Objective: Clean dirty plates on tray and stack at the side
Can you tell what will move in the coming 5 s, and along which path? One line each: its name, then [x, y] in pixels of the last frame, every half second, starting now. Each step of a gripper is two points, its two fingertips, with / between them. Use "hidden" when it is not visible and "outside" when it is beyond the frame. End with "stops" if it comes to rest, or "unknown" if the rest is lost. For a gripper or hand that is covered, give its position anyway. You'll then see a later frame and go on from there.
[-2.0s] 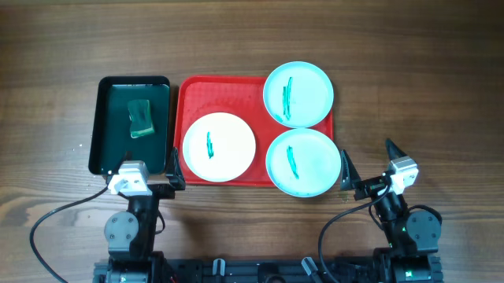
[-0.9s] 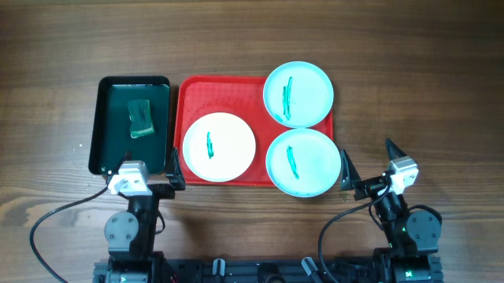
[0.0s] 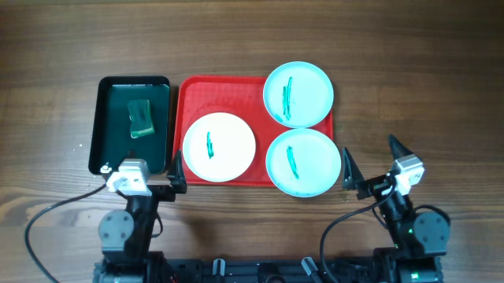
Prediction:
white plate: [219, 147] [219, 147] [219, 147] [219, 147] [219, 147] [213, 138] [211, 135] [213, 133] [215, 130] [217, 129] [219, 128]
green sponge: [141, 119] [141, 119] [141, 119] [141, 119] [141, 119] [141, 119] [141, 119] [142, 117] [143, 116] [154, 108] [185, 113]
robot's left gripper: [134, 149]/[176, 150] [128, 118]/[173, 113] [143, 109]/[182, 99] [121, 111]/[162, 96] [125, 116]/[165, 101] [127, 107]/[157, 97] [129, 115]/[141, 111] [136, 116]/[145, 114] [143, 117]/[143, 117] [149, 98]/[149, 98] [199, 121]/[199, 121]
robot's right gripper: [346, 148]/[388, 135] [334, 115]/[370, 105] [284, 106]/[310, 105] [250, 134]/[264, 132] [247, 138]/[258, 137] [244, 131]/[244, 131] [244, 130]/[244, 130] [244, 130]/[244, 130] [244, 130]/[244, 130] [250, 125]/[250, 125] [251, 127]/[251, 127]

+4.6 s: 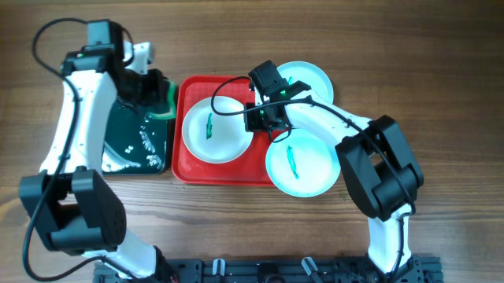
green sponge: [164, 101] [191, 116] [206, 122] [202, 117] [213, 123] [209, 125] [203, 121] [206, 115] [220, 134] [213, 129] [186, 109]
robot's left gripper: [162, 96]/[162, 96] [199, 123]/[199, 123] [231, 127]/[231, 127] [198, 112]/[198, 112] [220, 139]/[220, 139] [199, 112]/[199, 112] [223, 129]/[223, 129] [202, 106]/[202, 106] [233, 129]/[233, 129] [206, 129]/[206, 129] [219, 97]/[219, 97]

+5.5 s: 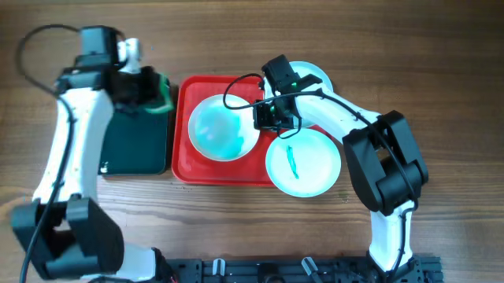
white plate: [224, 127] [225, 108] [225, 92] [223, 91] hidden [302, 85] [384, 100] [377, 118] stops
light blue plate: [303, 163] [303, 163] [303, 163] [303, 163] [303, 163] [303, 163] [303, 163] [303, 163] [303, 163] [301, 163] [285, 161]
green sponge: [160, 96] [147, 105] [137, 112] [137, 113] [137, 113] [138, 114] [138, 113] [138, 113] [139, 113] [142, 112] [146, 109]
robot's left gripper: [163, 91]/[163, 91] [133, 103]/[133, 103] [132, 103]/[133, 103] [132, 103]/[132, 103] [132, 105]/[133, 104] [133, 105]/[133, 105] [132, 104]/[133, 104] [132, 104]/[133, 104] [135, 104]/[135, 104] stops
robot's right gripper: [256, 127]/[257, 127] [252, 115]/[252, 115] [247, 87]/[247, 87] [240, 90]/[240, 90] [239, 115]/[240, 115] [361, 74]/[361, 74] [417, 116]/[418, 116] [390, 131]/[402, 140] [330, 147]/[344, 150] [335, 159]/[343, 160] [314, 165]/[314, 165]

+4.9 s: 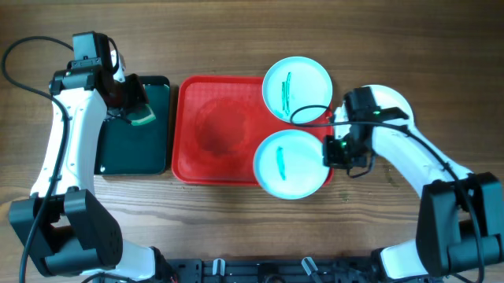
light blue plate: [291, 164] [260, 146] [228, 128] [223, 134] [223, 136] [222, 133] [223, 133] [222, 132] [221, 133] [221, 136] [227, 134]
green sponge: [142, 111] [161, 103] [180, 95] [207, 115] [222, 149] [212, 135] [212, 131] [226, 126] [221, 122] [235, 136] [199, 115]
robot's left gripper: [137, 102]/[137, 102] [137, 102]/[137, 102] [179, 88]/[179, 88] [207, 112]/[207, 112] [225, 148]/[225, 148] [204, 114]/[204, 114] [218, 140]/[218, 140] [234, 112]/[234, 112] [202, 128]/[202, 128] [239, 135]/[239, 135] [197, 108]/[197, 108]
robot's right gripper: [324, 164]/[325, 164] [272, 130]/[272, 130] [261, 130]/[262, 130] [256, 131]/[256, 131] stops

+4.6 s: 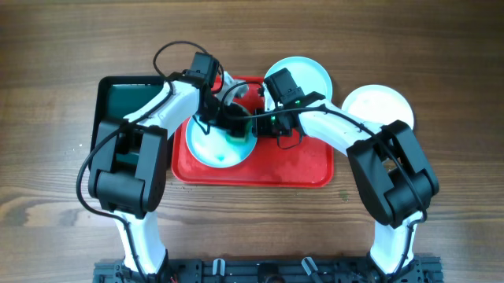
light blue plate: [221, 134] [228, 134] [234, 120] [239, 97] [236, 107] [265, 109] [332, 100] [376, 117] stops
light blue plate: [297, 90] [297, 90] [297, 90] [297, 90] [297, 90] [297, 90] [297, 90] [297, 90] [297, 90] [297, 91] [294, 103]
green sponge: [239, 128] [189, 111] [153, 101] [146, 100] [153, 100] [171, 97] [180, 96] stops
robot's left gripper: [241, 124]/[241, 124] [178, 95]/[178, 95] [142, 96]/[142, 96] [141, 92]/[142, 92] [145, 91]/[145, 91] [175, 90]/[175, 90] [178, 87]/[178, 87] stops
robot's right gripper: [253, 131]/[254, 131] [254, 130]/[254, 130] [269, 114]/[269, 114] [264, 95]/[264, 95] [262, 97]/[262, 97] [299, 99]/[300, 99] [415, 112]/[415, 112] [405, 124]/[415, 133] [328, 101]/[341, 108] [315, 107]/[320, 109] [295, 125]/[299, 127]

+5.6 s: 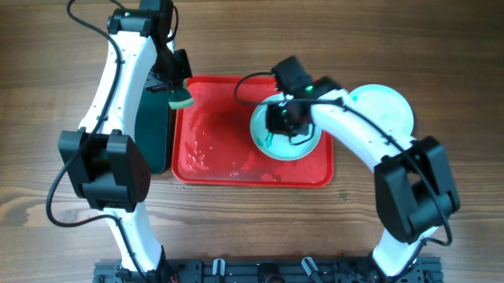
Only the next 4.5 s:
light blue plate: [286, 127] [285, 127] [270, 126] [252, 124] [234, 123] [230, 118] [231, 112] [232, 118] stops
green sponge: [180, 96] [180, 95] [190, 101] [202, 109] [213, 117] [215, 113] [215, 105] [236, 119] [239, 132] [237, 117]
robot's left gripper: [178, 86]/[178, 86] [178, 86]/[178, 85] [178, 85]/[178, 85] [182, 84]/[182, 84] [215, 113]/[215, 113] [227, 138]/[227, 138] [210, 99]/[210, 99] [243, 137]/[243, 137] [237, 121]/[237, 121] [247, 110]/[247, 110]
robot's right gripper: [272, 129]/[277, 130] [313, 135]/[321, 137] [291, 116]/[291, 116] [263, 124]/[263, 124] stops

